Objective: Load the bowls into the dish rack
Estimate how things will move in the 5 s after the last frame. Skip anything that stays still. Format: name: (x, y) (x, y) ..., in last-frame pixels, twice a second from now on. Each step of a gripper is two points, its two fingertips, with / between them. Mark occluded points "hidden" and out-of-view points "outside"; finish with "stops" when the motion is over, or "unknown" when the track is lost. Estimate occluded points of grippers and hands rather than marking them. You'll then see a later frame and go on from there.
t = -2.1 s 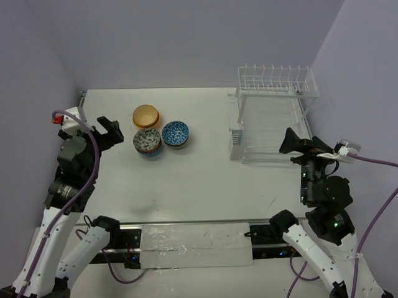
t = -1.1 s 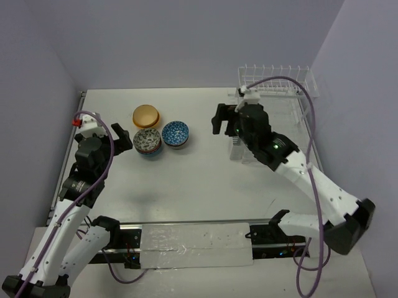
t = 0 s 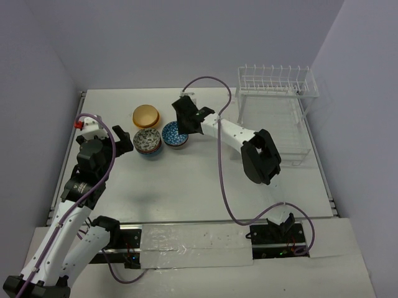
blue triangle-patterned bowl: (175, 133) (175, 133) (174, 133) (174, 133) (186, 117) (218, 77) hidden (257, 55) (258, 59) (257, 63) (256, 67)
robot's right gripper: (182, 131)/(191, 130) (185, 130)/(189, 130) (185, 130)/(188, 130) (185, 129)/(186, 129) (187, 120)/(188, 120) (225, 70)/(227, 69) (268, 54)/(269, 53) (263, 51)/(264, 50) (265, 50)/(266, 49) (260, 56)/(261, 56) (261, 58)/(262, 58)

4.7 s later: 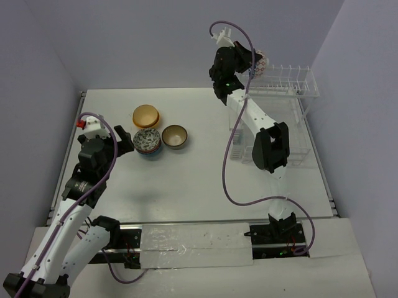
blue triangle-patterned bowl: (257, 65) (256, 68) (255, 71) stops
brown bowl with beige interior: (175, 137) (175, 137) (175, 137) (175, 137) (175, 137) (175, 137) (175, 137) (175, 137) (175, 137) (175, 137) (184, 126)
robot's right gripper: (261, 56)/(262, 55) (260, 61)/(260, 60) (257, 64)/(259, 61) (252, 66)/(260, 58) (230, 67)/(244, 57) (203, 77)/(226, 69) (183, 126)/(199, 123) (181, 138)/(193, 137) (182, 137)/(190, 137) (186, 135)/(187, 135) (194, 129)/(194, 129)

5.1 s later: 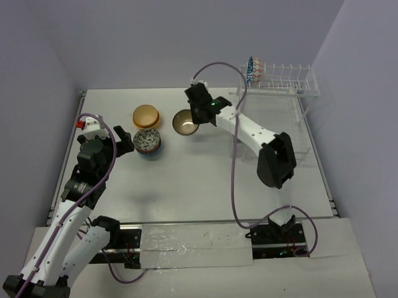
brown bowl with beige interior: (186, 122) (239, 87) (282, 58) (281, 60) (277, 64) (276, 66) (272, 68) (269, 69) (269, 70) stops
robot's right gripper: (199, 119)/(200, 119) (266, 63)/(267, 63) (296, 53)/(297, 53) (289, 54)/(290, 53) (283, 59)/(284, 58) (281, 60)/(282, 60) (278, 62)/(278, 61) (274, 63)/(275, 63) (273, 64)/(275, 63) (268, 65)/(270, 64) (263, 67)/(266, 65)

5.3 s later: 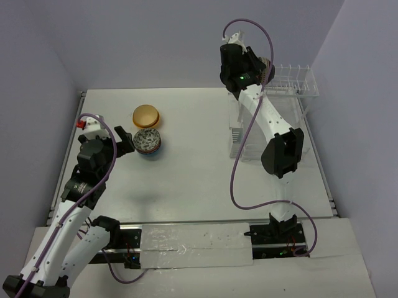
robot's right gripper: (261, 67)/(265, 65) (255, 67)/(260, 65) (255, 66)/(260, 64) (255, 64)/(260, 62) (256, 57)/(262, 55) (203, 75)/(217, 71) (164, 124)/(176, 121) (155, 134)/(165, 133) (155, 137)/(163, 136) (154, 136)/(161, 135) (155, 134)/(159, 134)

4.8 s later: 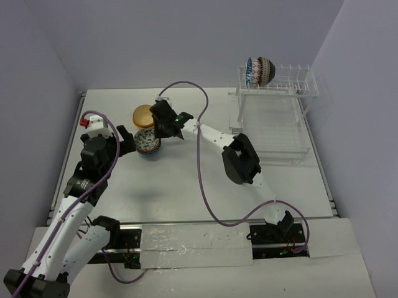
pink bowl with black-and-white floral interior: (147, 140) (146, 139) (147, 137) (163, 127) (207, 78) (285, 50) (291, 56) (291, 62) (285, 67) (280, 69) (277, 71)
robot's right gripper: (155, 135)/(160, 135) (155, 135)/(159, 134) (159, 134)/(159, 134) (170, 125)/(170, 125) (218, 77)/(218, 77) (310, 51)/(310, 51) (305, 54)/(305, 54) (304, 55)/(304, 55) (293, 61)/(293, 61) (285, 64)/(285, 64) (279, 65)/(280, 65)

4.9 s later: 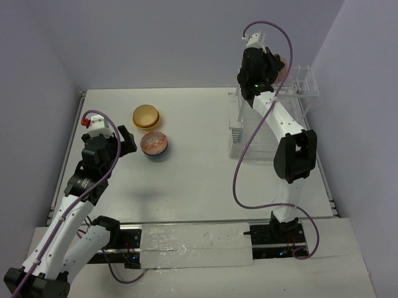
red patterned bowl: (154, 143) (154, 143) (154, 143) (154, 143) (154, 143) (154, 143) (154, 143) (155, 143) (157, 142) (158, 134) (158, 126)
robot's left gripper: (110, 140)/(132, 135) (109, 140)/(132, 135) (109, 140)/(131, 135) (108, 140)/(131, 134) (112, 140)/(135, 135) (123, 147)/(144, 141) (135, 146)/(151, 141) (140, 146)/(148, 144) (143, 146)/(145, 146) (145, 139)/(145, 139) (144, 126)/(144, 126)
robot's right gripper: (282, 64)/(283, 64) (273, 66)/(278, 64) (271, 67)/(280, 64) (260, 70)/(272, 67) (262, 77)/(287, 81) (253, 122)/(274, 125) (248, 133)/(268, 134) (249, 133)/(269, 134) (249, 133)/(269, 134) (247, 134)/(266, 135) (232, 135)/(249, 134)

